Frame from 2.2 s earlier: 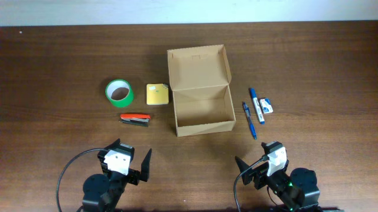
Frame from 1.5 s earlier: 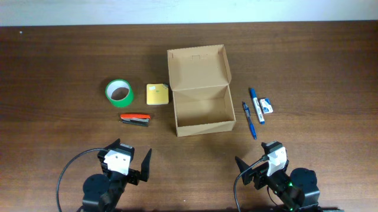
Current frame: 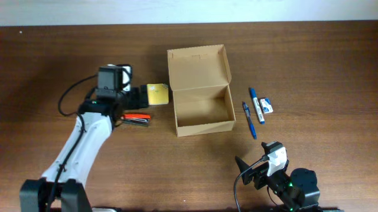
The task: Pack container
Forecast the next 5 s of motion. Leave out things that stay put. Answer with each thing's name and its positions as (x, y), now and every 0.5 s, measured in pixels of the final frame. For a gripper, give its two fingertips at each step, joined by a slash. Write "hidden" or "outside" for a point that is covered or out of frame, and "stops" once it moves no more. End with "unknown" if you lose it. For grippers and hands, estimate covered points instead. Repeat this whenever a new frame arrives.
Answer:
green tape roll: hidden hidden hidden (120, 93) (120, 93) (161, 75) (183, 89) (193, 100) (195, 106) (198, 114) (198, 114)
robot's left gripper: (118, 96)/(146, 94) (115, 89)/(141, 85) (121, 88)/(146, 85) (130, 93)/(136, 92) (129, 88)/(130, 88) (173, 63)/(174, 63) (202, 88)/(202, 88) (204, 93)/(205, 93) (206, 99)/(207, 99) (207, 108)/(208, 108) (206, 106)/(206, 106)

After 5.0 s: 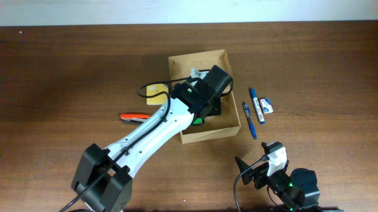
green tape roll: (198, 114) (198, 115) (198, 116) (198, 116) (198, 116) (198, 116) (196, 115) (194, 108) (196, 100) stops
open cardboard box: (204, 97) (204, 97) (204, 97) (204, 97) (204, 97) (204, 97) (203, 95) (201, 90) (203, 82) stops
robot's left gripper: (206, 106)/(206, 106) (198, 109)/(211, 108) (181, 94)/(181, 94) (138, 99)/(138, 99) (133, 91)/(133, 91) (119, 95)/(119, 95) (120, 94)/(120, 94) (122, 94)/(122, 94) (122, 94)/(122, 94) (120, 93)/(134, 92) (134, 84)/(157, 84)
robot's right gripper: (237, 158)/(261, 145) (237, 158)/(261, 145) (237, 158)/(261, 145) (237, 157)/(261, 144) (237, 146)/(254, 149) (227, 107)/(251, 107) (229, 113)/(235, 112) (232, 103)/(232, 103) (233, 95)/(233, 95) (220, 90)/(247, 90) (223, 80)/(253, 80)

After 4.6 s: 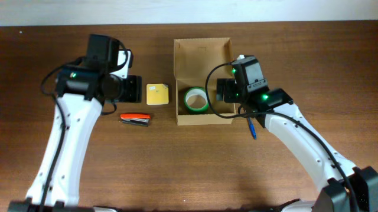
yellow notepad: (157, 94) (157, 94) (157, 94) (157, 94) (157, 94) (156, 95) (157, 84) (175, 74) (214, 88) (225, 96) (220, 99)
robot's left gripper: (120, 92)/(141, 92) (139, 84)/(161, 84) (148, 92)/(170, 94) (151, 90)/(173, 92) (147, 95)/(172, 95) (146, 97)/(168, 97) (145, 88)/(163, 87) (175, 73)/(195, 73) (214, 84)/(233, 86) (214, 96)/(233, 97) (209, 94)/(235, 96)
robot's right gripper: (220, 86)/(248, 86) (224, 79)/(254, 79) (225, 78)/(256, 77) (225, 78)/(256, 77) (225, 78)/(256, 77) (225, 78)/(256, 77) (235, 62)/(269, 61) (267, 78)/(301, 80) (267, 95)/(302, 92) (267, 100)/(302, 96) (267, 100)/(302, 96)

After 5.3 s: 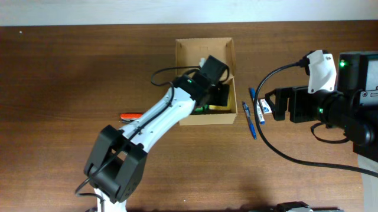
orange and black stapler: (135, 120) (135, 120) (135, 120) (135, 120) (135, 120) (135, 120) (135, 120) (136, 117) (135, 112) (133, 108) hidden
robot's left gripper: (202, 94)/(224, 96) (168, 76)/(168, 76) (122, 98)/(122, 98) (118, 116)/(138, 93) (132, 131)/(146, 108) (134, 131)/(147, 110) (134, 128)/(145, 109) (138, 126)/(147, 112) (142, 121)/(144, 118) (141, 93)/(145, 90) (190, 77)/(195, 80)
robot's right gripper: (267, 97)/(302, 93) (265, 94)/(298, 90) (257, 87)/(288, 84) (256, 86)/(288, 84) (256, 86)/(288, 84) (256, 86)/(288, 84) (256, 86)/(288, 84) (256, 86)/(288, 84) (256, 85)/(288, 82) (256, 79)/(288, 76) (274, 73)/(307, 74)

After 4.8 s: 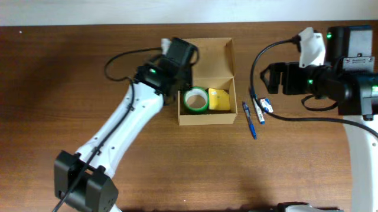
robot's left gripper: (173, 77)/(179, 77) (205, 90)/(208, 95) (213, 100)/(213, 105) (208, 105)/(207, 110) (203, 103)/(202, 108) (201, 100)/(198, 115) (208, 83)/(208, 83) (163, 48)/(163, 48) (112, 53)/(143, 60) (118, 69)/(146, 82) (121, 70)/(148, 89)
robot's right gripper: (262, 75)/(294, 74) (280, 74)/(314, 75) (279, 79)/(313, 80) (279, 79)/(313, 80) (279, 79)/(313, 80) (279, 79)/(313, 80) (280, 77)/(314, 78) (274, 76)/(305, 80) (270, 79)/(293, 95) (260, 102)/(280, 120) (258, 91)/(271, 113)

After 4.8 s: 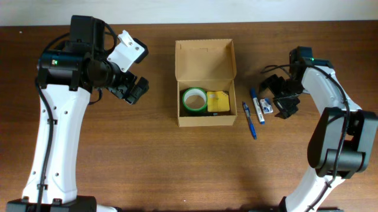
small blue and white box: (266, 105) (267, 106) (267, 107) (269, 100) hidden hidden hidden (196, 102) stops
robot's right gripper: (260, 94)/(275, 115) (258, 94)/(271, 116) (262, 101)/(269, 115) (263, 103)/(270, 111) (222, 72)/(233, 75) (192, 89)/(203, 89) (191, 94)/(202, 93) (189, 97)/(206, 94) (230, 66)/(250, 67) (255, 88)/(273, 89) (255, 104)/(265, 105)

